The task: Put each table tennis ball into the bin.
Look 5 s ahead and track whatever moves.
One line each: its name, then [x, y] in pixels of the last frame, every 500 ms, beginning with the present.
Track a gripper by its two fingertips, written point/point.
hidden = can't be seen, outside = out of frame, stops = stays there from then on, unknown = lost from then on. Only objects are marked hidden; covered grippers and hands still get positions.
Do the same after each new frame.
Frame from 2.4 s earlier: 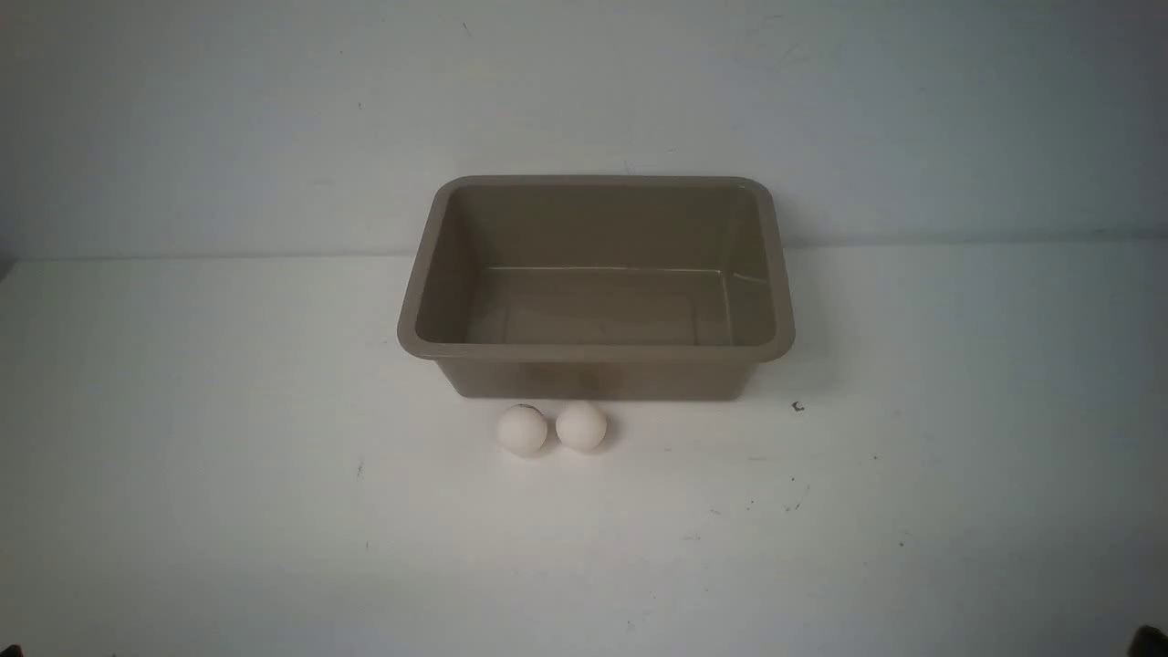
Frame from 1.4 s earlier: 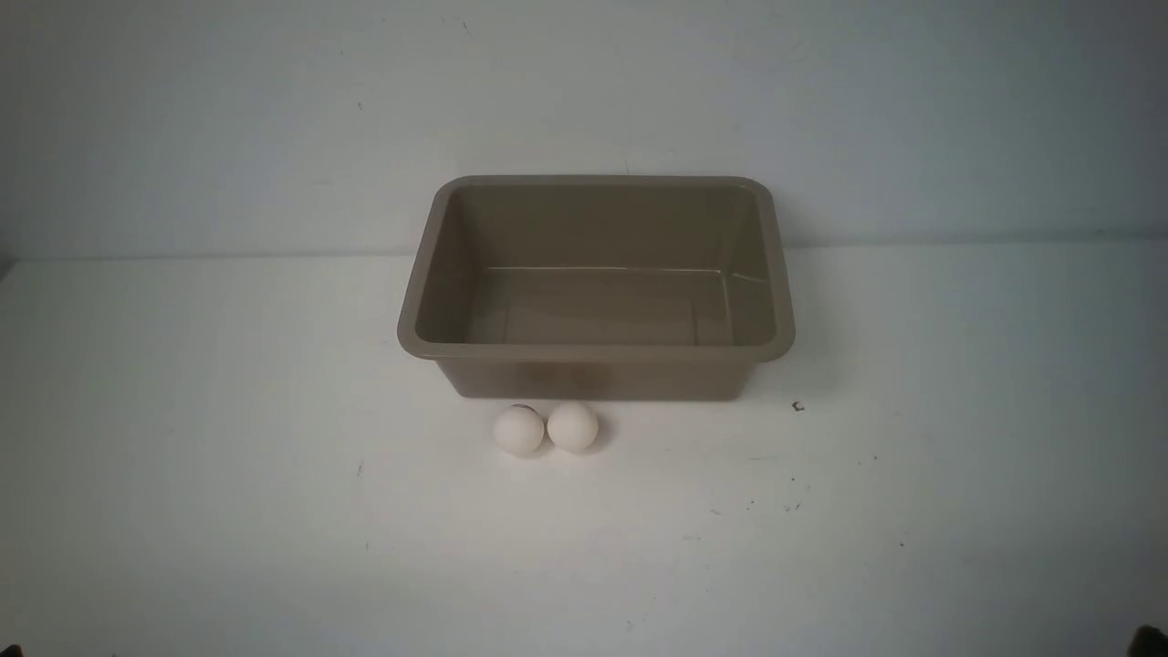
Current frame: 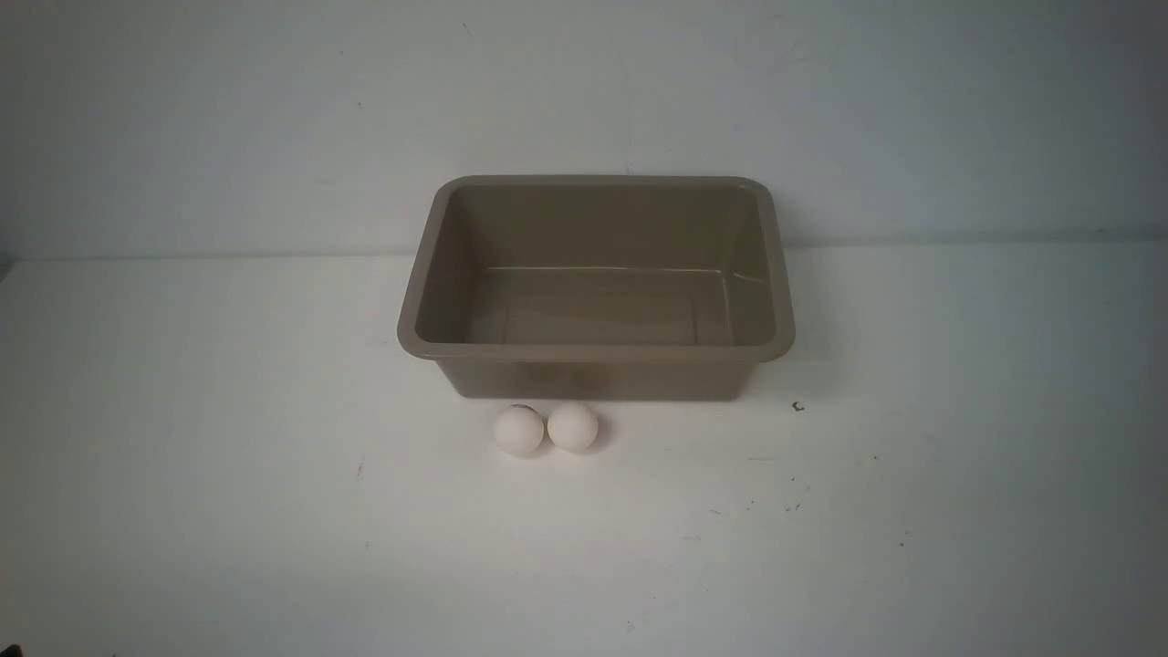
robot's left gripper: outside outside [10, 630]/[93, 637] outside/[50, 565] [60, 527]/[132, 534] [214, 464]/[277, 500] [320, 399]/[371, 426] [417, 412]/[462, 444] [458, 420]/[501, 446] [490, 418]/[525, 439] [503, 416]/[537, 436]

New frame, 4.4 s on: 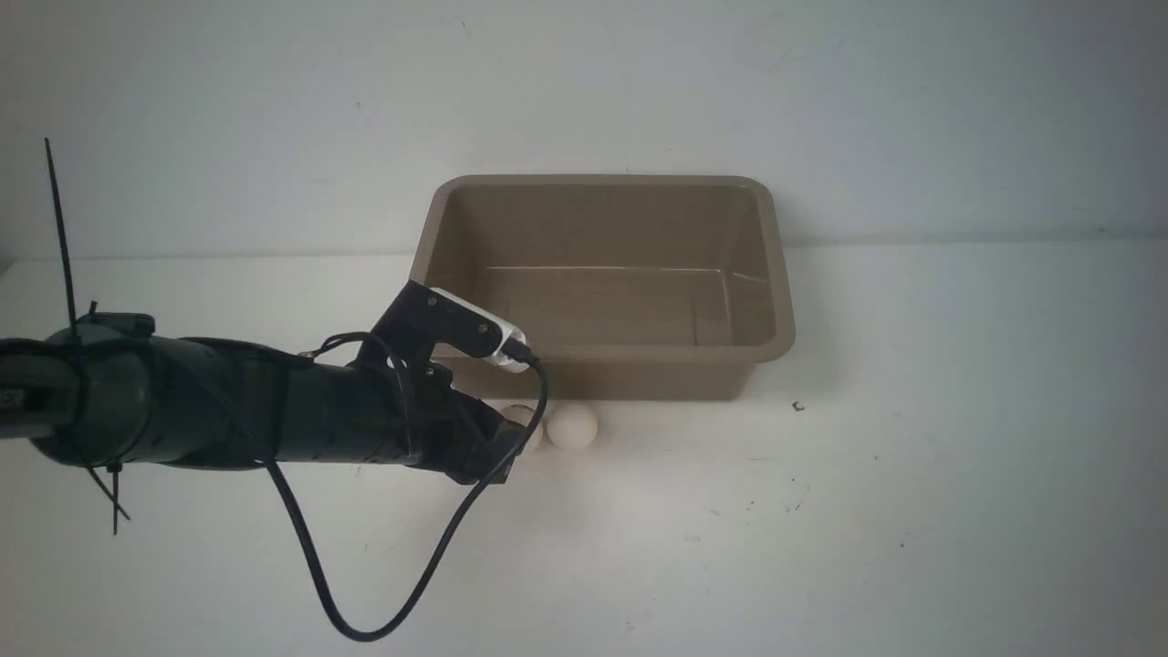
white table tennis ball: [518, 431] [522, 429] [540, 431] [579, 436] [569, 355] [542, 260] [546, 300] [568, 291] [587, 275] [599, 269] [602, 271]
white table tennis ball: [573, 427] [574, 427] [589, 422] [599, 420] [593, 421] [579, 422] [564, 416] [548, 411] [529, 410] [505, 413] [472, 413]
robot's left gripper: [485, 419]/[521, 439] [497, 414]/[532, 435] [512, 432]/[539, 448] [559, 443]/[583, 461] [572, 342]/[598, 362] [519, 235]/[548, 258] [494, 235]/[544, 267] [443, 201]/[499, 224] [481, 381]/[526, 409] [494, 473]/[530, 491] [429, 470]/[467, 488]

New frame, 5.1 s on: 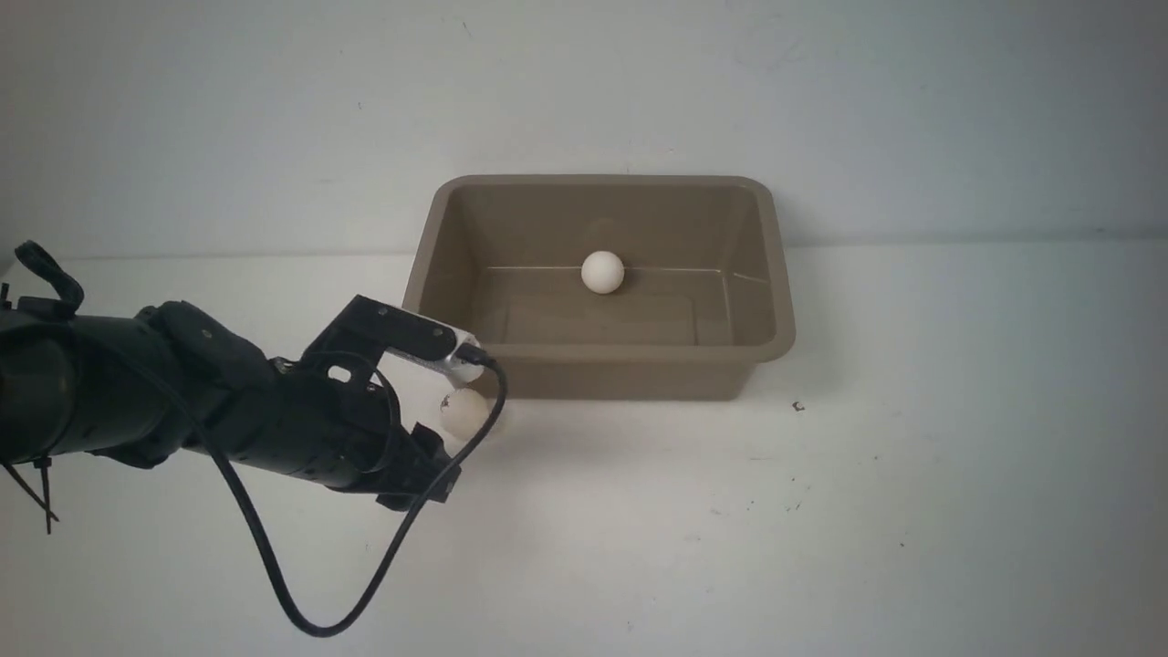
white table tennis ball: [602, 272] [602, 272] [604, 274] [610, 274] [621, 274] [635, 274] [661, 274] stops
white table tennis ball: [465, 412] [418, 407] [367, 400] [339, 391] hidden hidden [427, 193] [524, 296] [508, 280] [493, 265] [493, 265]
robot's left gripper: [412, 462]/[451, 479] [370, 434]/[428, 448] [296, 385]/[358, 404] [274, 309]/[336, 327] [295, 359]/[349, 368] [306, 290]/[343, 298] [442, 189]/[472, 208] [502, 211]/[541, 243] [424, 6]/[486, 36] outside outside

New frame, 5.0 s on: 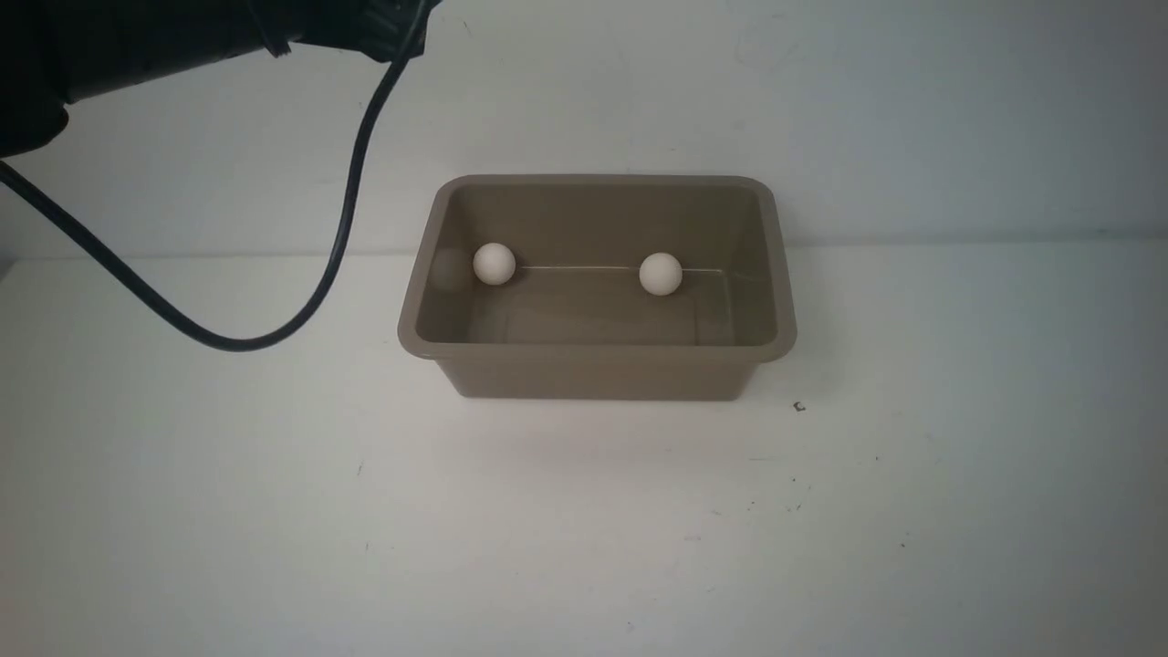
robot's left gripper: outside outside outside outside outside outside outside outside outside [319, 37]/[380, 61] [61, 13]/[150, 55]

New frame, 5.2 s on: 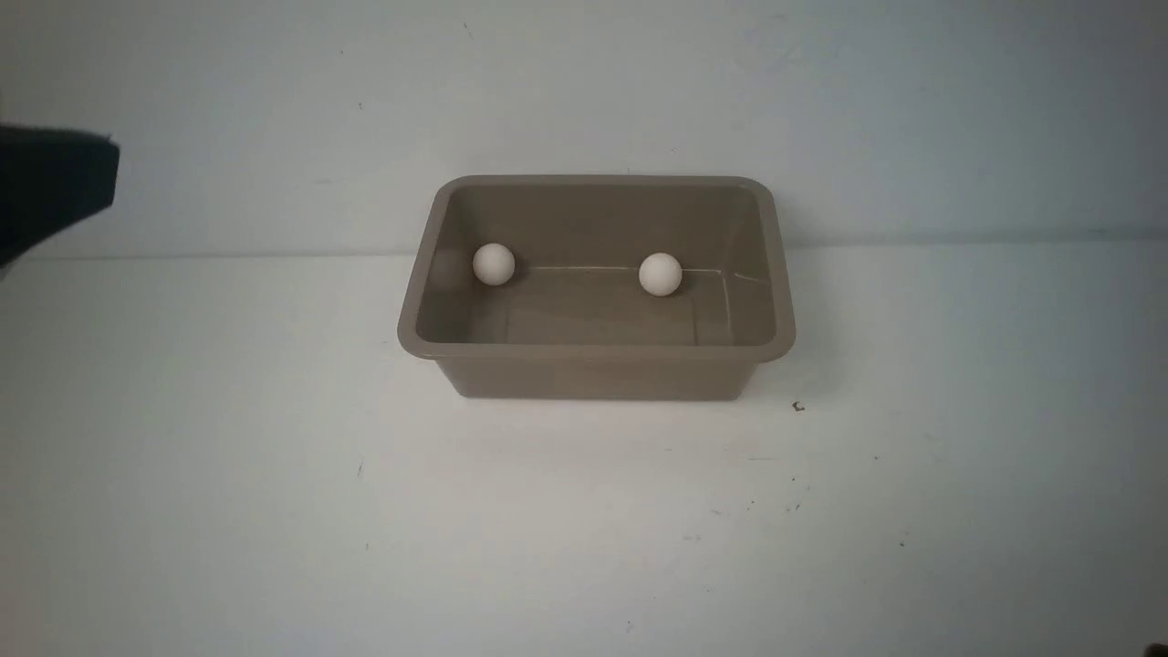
robot's left gripper: outside/[87, 180] [91, 478]/[169, 501] [77, 616]/[154, 638] outside outside stops

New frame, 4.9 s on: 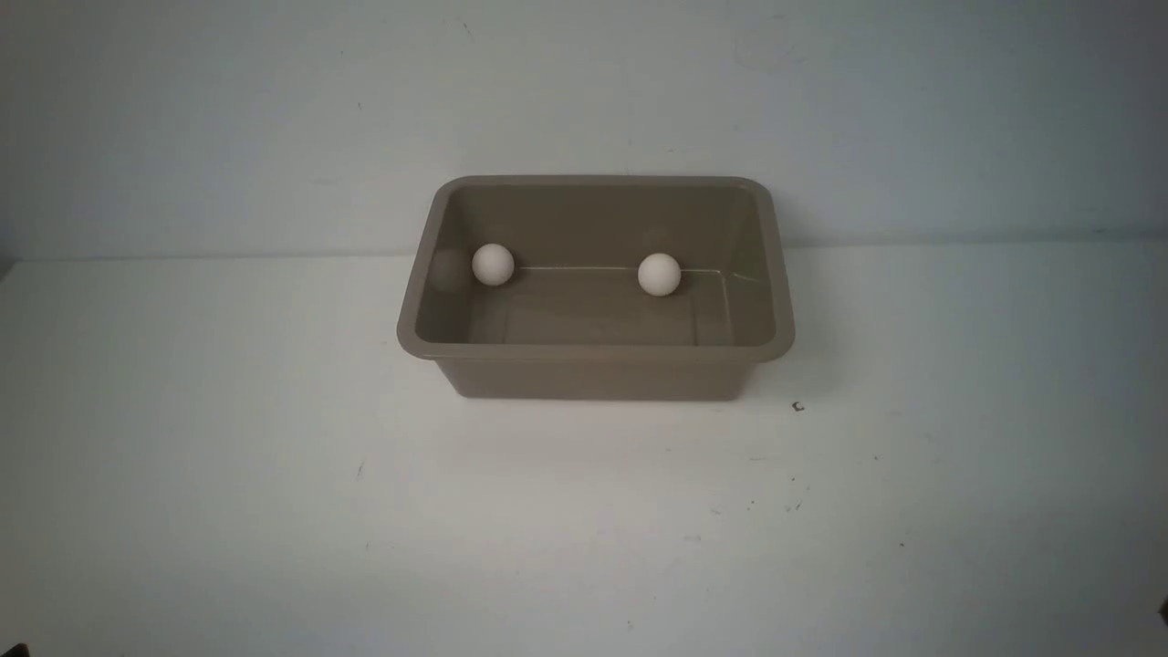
robot's right gripper: outside outside outside outside outside [1166, 654]/outside [1166, 654]/outside outside outside stops

